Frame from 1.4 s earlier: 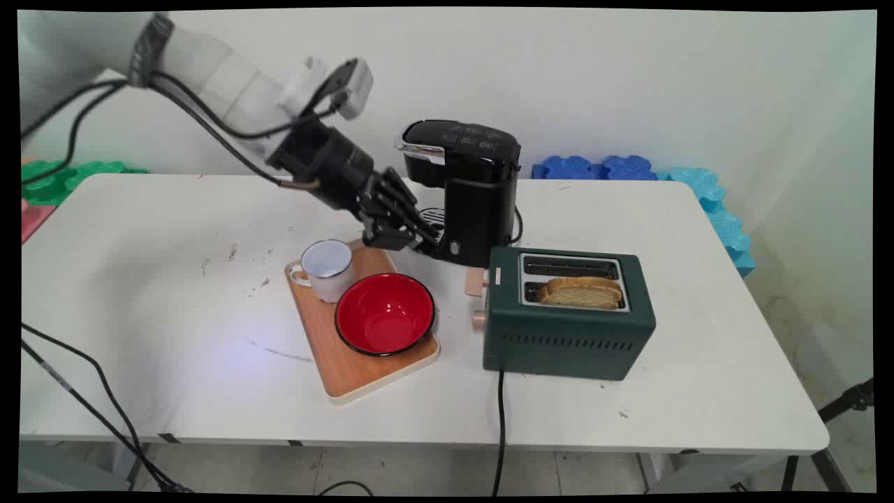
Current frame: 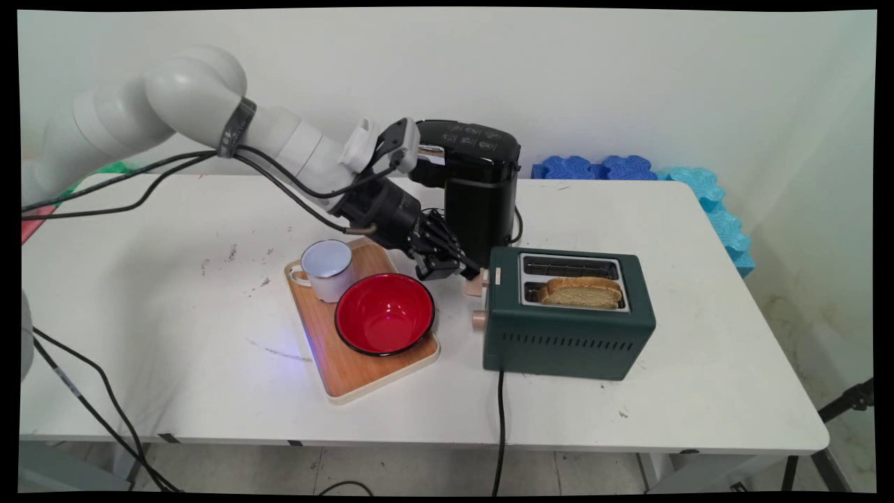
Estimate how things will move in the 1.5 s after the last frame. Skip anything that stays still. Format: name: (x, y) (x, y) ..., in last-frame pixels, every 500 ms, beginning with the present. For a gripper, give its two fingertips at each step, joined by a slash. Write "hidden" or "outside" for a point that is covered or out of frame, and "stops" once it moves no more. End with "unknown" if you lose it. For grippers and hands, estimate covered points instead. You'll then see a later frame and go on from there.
copper toaster lever: (475, 282) (475, 292) (475, 300) (476, 305)
black robot gripper: (472, 277)/(478, 268) (472, 288)/(478, 280) (472, 295)/(478, 287) (472, 299)/(478, 292)

